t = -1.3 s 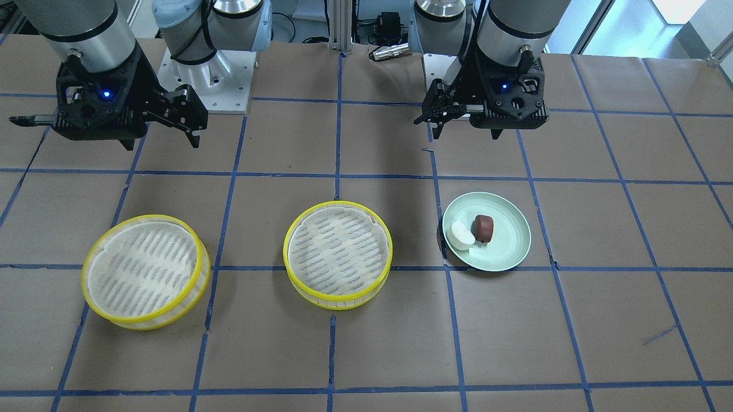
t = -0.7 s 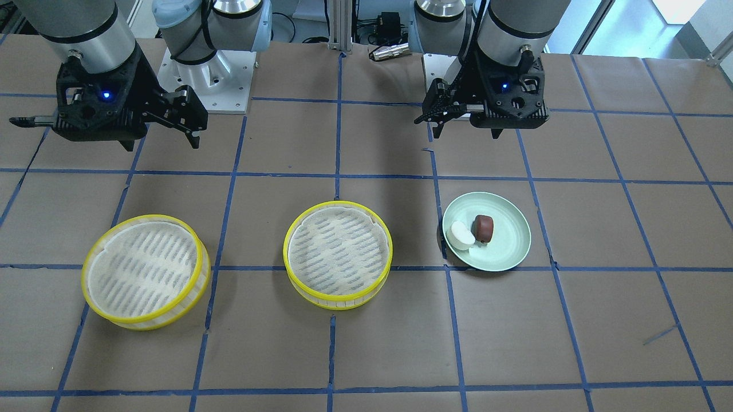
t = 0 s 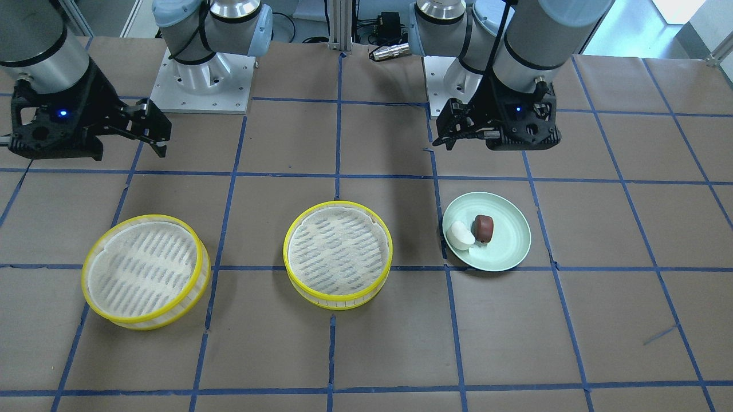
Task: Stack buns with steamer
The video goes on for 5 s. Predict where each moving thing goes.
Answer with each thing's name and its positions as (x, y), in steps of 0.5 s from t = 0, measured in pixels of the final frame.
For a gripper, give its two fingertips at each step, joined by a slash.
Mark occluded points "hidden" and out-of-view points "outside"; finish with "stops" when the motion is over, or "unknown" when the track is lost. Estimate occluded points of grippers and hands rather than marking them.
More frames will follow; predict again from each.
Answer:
yellow-rimmed steamer tray: (145, 271) (145, 271) (145, 271) (145, 271) (141, 272) (138, 272) (148, 270) (166, 266) (187, 262) (233, 258) (303, 246)
white bun: (460, 236) (460, 236) hidden hidden hidden (444, 222) (426, 231) (397, 246) (371, 259) (371, 259) hidden
robot's left gripper: (499, 148)/(450, 149) (493, 200)/(452, 200) (476, 222)/(447, 222) (469, 236)/(447, 237) (462, 239)/(455, 239) (462, 221)/(460, 222) (421, 248)/(419, 249) (367, 251)/(358, 253) (390, 244)/(351, 253) (456, 239)/(415, 241) (498, 227)/(463, 228)
robot's right gripper: (161, 154)/(103, 157) (109, 203)/(54, 206) (85, 253)/(35, 256) (109, 261)/(64, 264) (113, 263)/(77, 265) (91, 268)/(87, 268) (80, 267)/(75, 267) (107, 259)/(103, 259) (131, 251)/(126, 251) (183, 241)/(179, 240) (262, 223)/(258, 222)

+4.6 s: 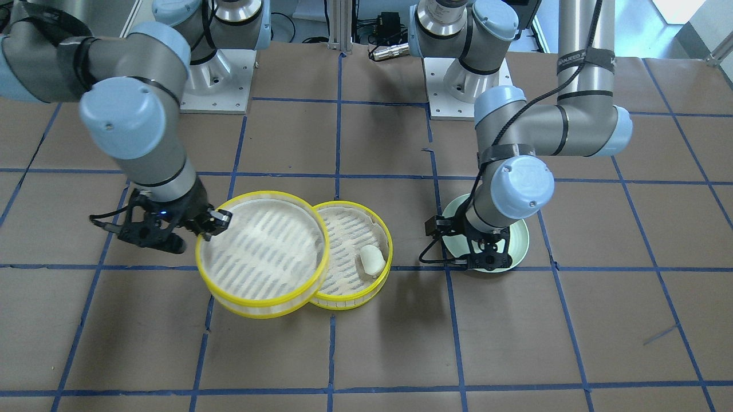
yellow-rimmed steamer tray: (262, 253) (320, 244) (333, 243) stops
brown bun: hidden (483, 229) (481, 232) (472, 230) (448, 224) (414, 222) (397, 221) (380, 220) (360, 234) (338, 255) (320, 274)
robot's left gripper: (474, 234)/(434, 235) (499, 227)/(465, 228) (488, 231)/(477, 231) (475, 228)/(472, 228) (458, 225)/(455, 226) (413, 222)/(411, 223) (369, 225)/(366, 227) (374, 227)/(356, 240) (390, 221)/(357, 239) (415, 208)/(374, 218) (486, 156)/(434, 158)
robot's right gripper: (208, 236)/(204, 235) (273, 221)/(269, 220) (282, 222)/(279, 221) (285, 223)/(282, 222) (286, 224)/(282, 222) (294, 226)/(269, 218) (246, 217)/(211, 209) (213, 168)/(169, 161) (202, 140)/(152, 139) (204, 146)/(145, 147) (203, 148)/(142, 150)

